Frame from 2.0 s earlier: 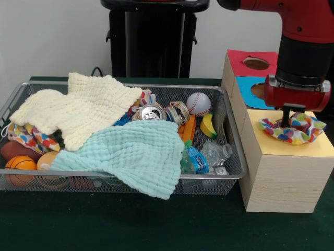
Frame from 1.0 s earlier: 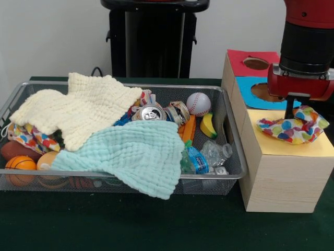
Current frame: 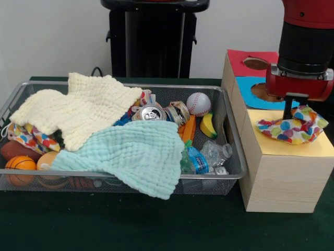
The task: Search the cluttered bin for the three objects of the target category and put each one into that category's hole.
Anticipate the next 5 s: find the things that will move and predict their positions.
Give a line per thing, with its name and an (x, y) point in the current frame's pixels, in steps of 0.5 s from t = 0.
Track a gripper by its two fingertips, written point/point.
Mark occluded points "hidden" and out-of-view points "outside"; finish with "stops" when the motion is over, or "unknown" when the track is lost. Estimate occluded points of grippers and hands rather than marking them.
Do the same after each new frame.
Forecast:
gripper: (286, 131)/(286, 131) (297, 132)/(275, 130) (298, 131)/(275, 129) (303, 117)/(279, 115) (315, 82)/(290, 80) (312, 79)/(287, 78) (290, 88)/(272, 87) (275, 89)/(275, 89) (277, 89)/(277, 89) (283, 92)/(283, 92) (277, 110)/(277, 110)

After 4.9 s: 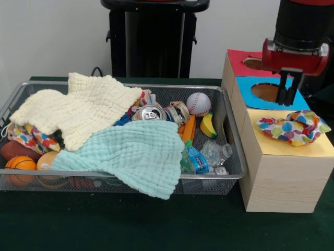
multicoloured polka-dot cloth: (294, 128) (294, 129) (295, 130) (298, 132) (298, 132) (296, 132) (291, 132) (288, 132) (290, 132) stops
gripper: (279, 105)/(279, 105) (276, 120)/(276, 120) (287, 122)/(287, 122) (302, 132)/(302, 132) (303, 135)/(303, 135) (301, 136)/(301, 136) (279, 139)/(279, 139) (279, 142)/(279, 142) (282, 154)/(282, 154) (288, 160)/(288, 160) (284, 153)/(284, 153)

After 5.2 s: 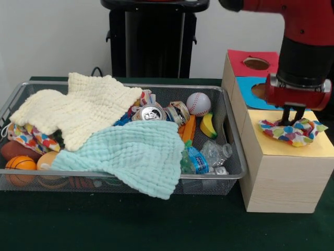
gripper: (283, 140)/(283, 140) (291, 101)/(291, 101) (302, 80)/(302, 80) (288, 89)/(288, 89) (275, 119)/(275, 119) (289, 124)/(289, 124) (306, 119)/(306, 119) (303, 128)/(303, 128) (294, 143)/(294, 143) (281, 138)/(281, 138) (276, 130)/(276, 130)

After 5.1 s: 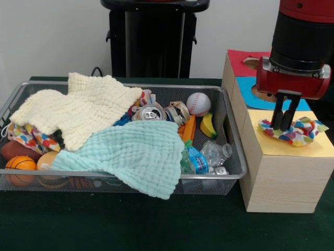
gripper: (276, 129)/(276, 129) (287, 126)/(287, 126) (294, 126)/(294, 126) (291, 141)/(291, 141) (291, 142)/(291, 142) (286, 138)/(286, 138) (277, 137)/(277, 137) (277, 150)/(277, 150) (281, 155)/(281, 155) (282, 154)/(282, 154) (287, 126)/(287, 126)

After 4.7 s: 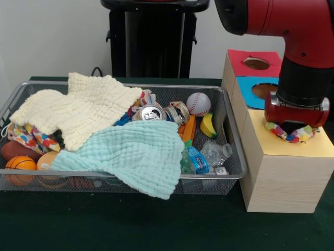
gripper: (282, 152)/(282, 152) (289, 118)/(289, 118) (302, 80)/(302, 80) (267, 55)/(267, 55) (189, 62)/(189, 62) (182, 75)/(182, 75) (200, 69)/(200, 69) (207, 51)/(207, 51) (190, 43)/(190, 43) (171, 47)/(171, 47) (167, 53)/(167, 53)

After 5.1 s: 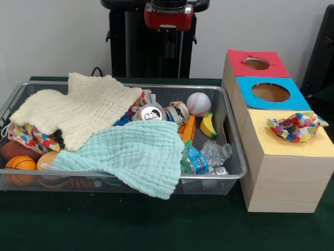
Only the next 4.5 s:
gripper: (168, 56)/(168, 56) (169, 61)/(169, 61) (177, 62)/(161, 62) (171, 63)/(156, 63) (170, 66)/(155, 67) (173, 70)/(158, 71) (169, 68)/(155, 70) (161, 62)/(147, 64) (167, 63)/(154, 65) (164, 63)/(151, 65)

